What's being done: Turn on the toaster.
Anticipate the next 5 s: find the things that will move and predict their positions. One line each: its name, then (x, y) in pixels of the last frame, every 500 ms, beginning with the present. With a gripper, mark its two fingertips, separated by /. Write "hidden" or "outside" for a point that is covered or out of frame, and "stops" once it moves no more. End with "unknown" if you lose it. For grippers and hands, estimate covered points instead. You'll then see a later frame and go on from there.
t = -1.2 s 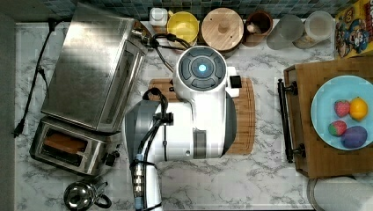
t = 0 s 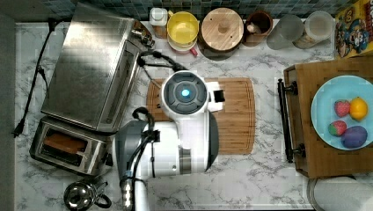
gripper: (181, 110)/(177, 107) (150, 137)/(145, 134) (112, 162)/(106, 161) (106, 171)/(100, 170) (111, 166)/(106, 165) (107, 161)/(102, 159) (114, 162)/(110, 160) (115, 161)/(110, 158) (114, 165)/(109, 163) (116, 164)/(111, 162) (119, 159)/(115, 157)

